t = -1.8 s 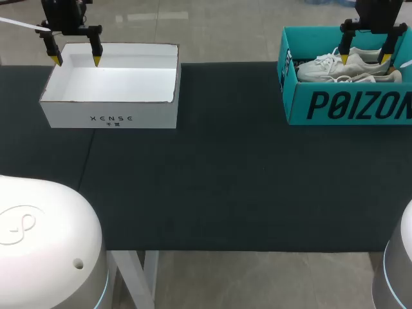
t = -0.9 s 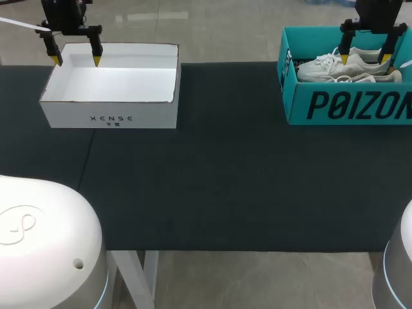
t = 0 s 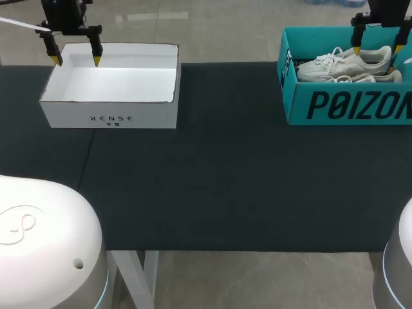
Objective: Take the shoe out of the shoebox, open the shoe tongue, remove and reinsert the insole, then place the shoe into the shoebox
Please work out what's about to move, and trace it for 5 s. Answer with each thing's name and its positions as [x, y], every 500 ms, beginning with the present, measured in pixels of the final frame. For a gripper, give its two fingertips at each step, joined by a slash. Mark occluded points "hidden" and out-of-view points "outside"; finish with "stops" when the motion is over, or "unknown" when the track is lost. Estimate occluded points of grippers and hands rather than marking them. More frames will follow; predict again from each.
white sneaker: [351, 89] [351, 89] [351, 89] [351, 89] [351, 89] [351, 88] [351, 78] [350, 55] [326, 66] [302, 77] [279, 93]
robot's right gripper: [357, 54]/[390, 53] [371, 60]/[402, 59] [382, 66]/outside [381, 82]/[411, 84] [384, 88]/[405, 89] [395, 90]/[401, 90] [400, 79]/[404, 79] [401, 56]/[405, 56] [374, 54]/[378, 53] [370, 54]/[374, 53] [334, 85]/[338, 85]

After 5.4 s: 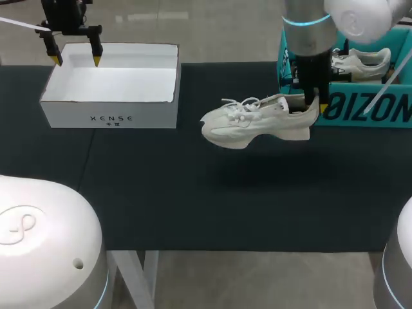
white sneaker: [260, 121] [239, 133] [231, 146] [231, 154] stops
robot's right gripper: [316, 111]/[320, 111] [293, 130]/[296, 131] [278, 142]/[281, 142] [284, 149]/[287, 149] [271, 145]/[296, 143] [260, 126]/[293, 117] [262, 129]/[288, 116] [265, 129]/[291, 117] [265, 129]/[291, 117] [265, 129]/[291, 117] [264, 130]/[284, 109]

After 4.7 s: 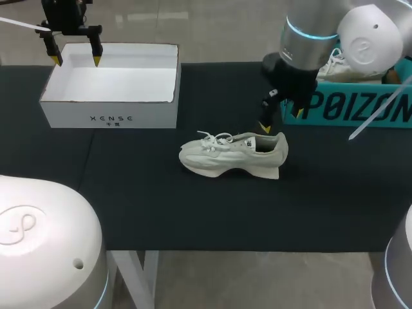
robot's right gripper: [266, 130]/[291, 117] [262, 129]/[278, 104] [270, 137]/[274, 107] [275, 139]/[277, 108] [278, 143]/[283, 115] [293, 152]/[292, 125] [294, 150]/[294, 124] [296, 165]/[297, 140] [282, 164]/[285, 139] [269, 171]/[273, 146] [271, 171]/[271, 152]

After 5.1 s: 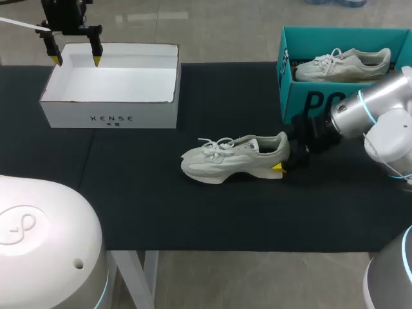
robot's left gripper: [64, 65]/[96, 65] [64, 65]/[96, 65] [64, 65]/[96, 65] [109, 69]/[143, 66] [155, 88]/[188, 88] [198, 109]/[229, 114] [217, 126]/[247, 130] [213, 124]/[243, 126] [225, 128]/[257, 129] [236, 137]/[267, 141] [230, 141]/[254, 145]

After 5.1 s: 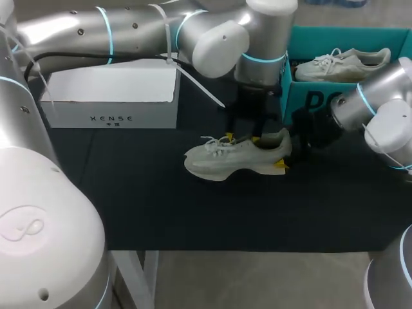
robot's left gripper: [232, 140]/[252, 143] [242, 138]/[243, 138] [229, 131]/[230, 131] [197, 147]/[198, 147] [191, 161]/[208, 159] [187, 125]/[216, 129] [204, 114]/[225, 128] [244, 110]/[250, 122] [252, 121]/[252, 121] [259, 139]/[259, 139] [257, 142]/[257, 142]

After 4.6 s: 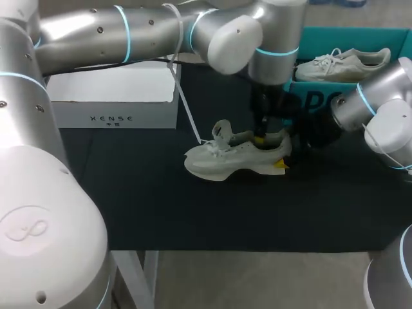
robot's left gripper: [259, 142]/[259, 142] [258, 141]/[258, 141] [256, 151]/[256, 151] [250, 156]/[250, 156] [250, 161]/[249, 167] [250, 151]/[248, 170] [246, 154]/[246, 166] [245, 160]/[245, 164] [245, 160]/[245, 161] [240, 145]/[240, 145] [241, 139]/[241, 139]

